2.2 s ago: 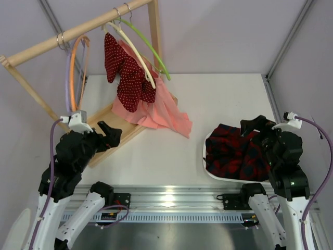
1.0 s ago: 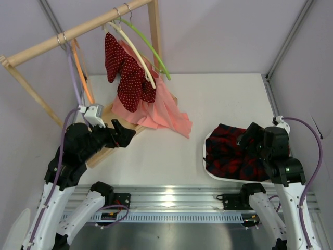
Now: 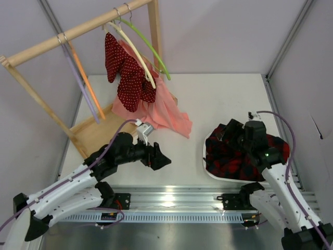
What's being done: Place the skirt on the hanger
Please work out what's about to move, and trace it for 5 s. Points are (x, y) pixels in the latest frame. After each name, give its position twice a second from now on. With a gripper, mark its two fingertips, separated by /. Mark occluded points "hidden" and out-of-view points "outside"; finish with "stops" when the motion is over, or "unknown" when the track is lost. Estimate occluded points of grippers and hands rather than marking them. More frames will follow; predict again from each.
red and black plaid skirt: (243, 154) (243, 154) (242, 153) (240, 153) (221, 130) (232, 117) (238, 112) (244, 103) (236, 98) (250, 92) (232, 97)
purple hanger: (80, 82) (84, 80) (84, 79) (83, 78) (85, 74) (84, 73) (83, 72) stops
white perforated basket: (246, 157) (246, 157) (244, 157) (243, 156) (216, 147) (215, 146) (215, 146) (217, 146) (228, 144) (244, 138) (245, 138)
orange hanger: (86, 80) (88, 79) (89, 77) (89, 75) (90, 73) (89, 72) (89, 71) (89, 69) stops
robot's left gripper: (159, 153)/(170, 160) (159, 149)/(172, 156) (158, 150)/(171, 156) (159, 151)/(172, 158) (173, 147)/(186, 154) (173, 135)/(186, 142) (162, 128)/(177, 131) (172, 147)/(186, 150) (189, 149)/(198, 150) (203, 142)/(218, 145) (168, 129)/(182, 136)
robot's right gripper: (217, 134)/(230, 141) (210, 140)/(225, 140) (211, 140)/(222, 139) (216, 132)/(217, 132) (225, 95)/(226, 95) (246, 63)/(246, 63) (256, 66)/(256, 66) (263, 47)/(264, 47) (252, 44)/(253, 44) (262, 34)/(263, 34) (245, 33)/(245, 33)

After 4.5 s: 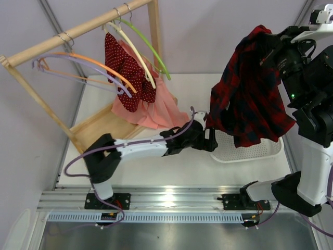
red and black plaid skirt: (251, 92) (230, 98) (194, 110) (188, 115) (194, 116) (198, 116) (189, 122) (165, 139) (163, 157) (163, 159) (163, 160)
robot's left gripper: (202, 142)/(217, 145) (166, 130)/(179, 136) (167, 141)/(183, 146) (150, 144)/(167, 142) (142, 140)/(158, 138) (154, 144)/(172, 144) (156, 146)/(170, 144) (131, 119)/(131, 119) (140, 146)/(140, 146) (150, 150)/(150, 150) (153, 151)/(153, 151)
robot's right gripper: (263, 34)/(263, 34) (240, 34)/(241, 34) (182, 71)/(182, 70) (187, 66)/(188, 66) (193, 68)/(194, 68) (194, 69)/(194, 69) (194, 71)/(194, 70) (194, 92)/(195, 92) (205, 125)/(205, 125) (204, 132)/(209, 132) (201, 132)/(213, 125)

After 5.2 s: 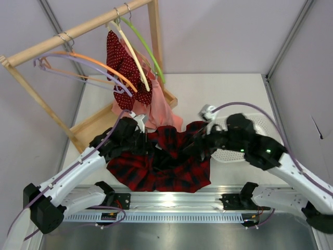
robot's left gripper: (153, 151)/(153, 151) (152, 151)/(152, 151) (152, 150)/(152, 150) (151, 150)/(151, 150) (143, 148)/(151, 149) (124, 136)/(141, 137) (90, 109)/(106, 104) (93, 84)/(107, 76) (99, 80)/(111, 73) (104, 78)/(111, 74) (97, 79)/(99, 77)
robot's right gripper: (183, 150)/(190, 139) (164, 176)/(167, 166) (159, 170)/(163, 162) (163, 165)/(163, 165) (161, 152)/(161, 152) (160, 148)/(160, 148) (161, 148)/(161, 148) (163, 147)/(163, 147) (165, 147)/(165, 147) stops

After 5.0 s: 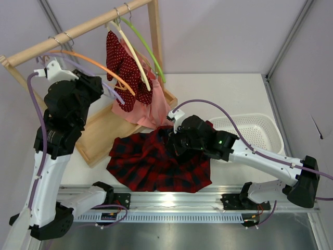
purple hanger: (81, 73) (79, 78) (71, 79) (63, 84) (66, 90) (58, 95) (49, 103) (45, 112) (31, 129) (41, 135) (74, 121)
orange hanger: (88, 69) (91, 74) (91, 70) (89, 74) (87, 77) (88, 78) (84, 81) (77, 85) (60, 97) (70, 85) (73, 82)
robot's left gripper: (96, 80)/(99, 78) (86, 80)/(98, 73) (83, 85)/(88, 83) (69, 93)/(76, 90) (66, 99)/(75, 96) (60, 101)/(62, 100) (53, 119)/(55, 118) (51, 138)/(53, 137) (38, 165)/(40, 164) (41, 166)/(43, 166) (31, 177)/(33, 177)
robot's right gripper: (166, 146)/(166, 146) (166, 146)/(166, 146) (167, 145)/(167, 145) (167, 146)/(167, 146) (166, 146)/(166, 146) (165, 146)/(165, 146) (163, 145)/(163, 145) (164, 142)/(164, 142) (164, 140)/(164, 140) (165, 140)/(165, 140) (168, 137)/(168, 137)

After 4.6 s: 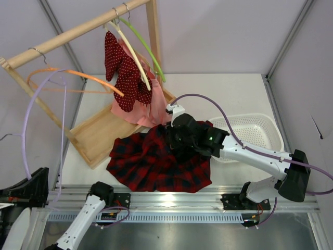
purple hanger: (44, 136) (85, 115) (121, 94) (146, 86) (181, 91) (189, 94) (195, 99) (193, 99) (189, 97) (186, 96) (186, 104)
orange hanger: (73, 81) (73, 83) (70, 88) (57, 96) (56, 93) (63, 93) (63, 93) (68, 86) (65, 81) (66, 81) (66, 87)
robot's left gripper: (43, 168)/(45, 168) (45, 171)/(47, 171) (100, 128)/(102, 130) (121, 103)/(122, 103) (163, 112)/(164, 113) (175, 111)/(177, 111) (182, 115)/(184, 115) (184, 116)/(185, 116) (180, 115)/(181, 115) (180, 116)/(181, 116) (176, 118)/(178, 118)
robot's right gripper: (166, 139)/(166, 139) (167, 138)/(167, 138) (166, 144)/(166, 144) (167, 144)/(167, 144) (164, 147)/(164, 147) (174, 144)/(174, 144) (174, 141)/(174, 141) (173, 139)/(173, 139) (173, 135)/(173, 135) (175, 134)/(175, 134) (180, 128)/(191, 124)

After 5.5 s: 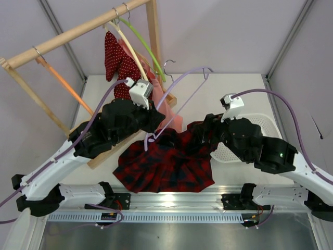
purple hanger: (175, 102) (163, 112) (149, 122) (149, 126) (146, 125) (143, 123) (143, 130) (144, 135) (143, 133) (142, 134) (142, 137)
orange hanger: (69, 90) (61, 94) (58, 92) (58, 90) (58, 91) (59, 93) (63, 94) (66, 92) (69, 90) (69, 88) (66, 86)
robot's left gripper: (162, 115)/(164, 116) (149, 122)/(151, 123) (133, 132)/(135, 133) (134, 137)/(136, 138) (131, 136)/(133, 137) (127, 137)/(128, 138) (128, 144)/(130, 145) (128, 146)/(129, 148) (126, 147)/(127, 148) (124, 149)/(126, 150) (125, 151)/(126, 153)
robot's right gripper: (195, 125)/(209, 122) (197, 128)/(212, 126) (202, 130)/(214, 128) (188, 124)/(202, 122) (194, 130)/(194, 130) (198, 134)/(199, 134) (205, 135)/(215, 135) (189, 137)/(202, 131) (195, 138)/(195, 138) (214, 139)/(214, 139) (205, 119)/(205, 119)

